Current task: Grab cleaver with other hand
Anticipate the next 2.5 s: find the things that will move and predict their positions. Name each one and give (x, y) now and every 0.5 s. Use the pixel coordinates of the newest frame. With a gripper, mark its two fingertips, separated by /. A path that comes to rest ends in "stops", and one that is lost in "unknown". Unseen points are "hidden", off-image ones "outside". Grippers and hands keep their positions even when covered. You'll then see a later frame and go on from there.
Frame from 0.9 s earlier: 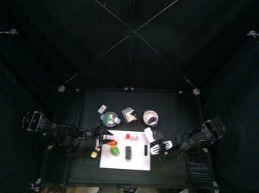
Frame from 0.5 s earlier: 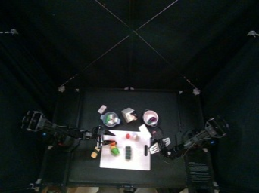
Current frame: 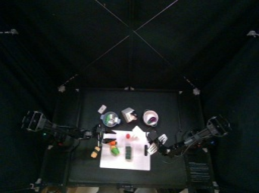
white toy cleaver: (141, 135) (134, 136) (130, 136) (128, 137) stops
left gripper: (117, 139)/(117, 133) (117, 139)/(117, 133) (118, 139)/(117, 133) (120, 138)/(119, 132) stops
right gripper: (146, 140)/(148, 138) (140, 140)/(142, 138) (136, 140)/(137, 137) (134, 141)/(136, 138) stops

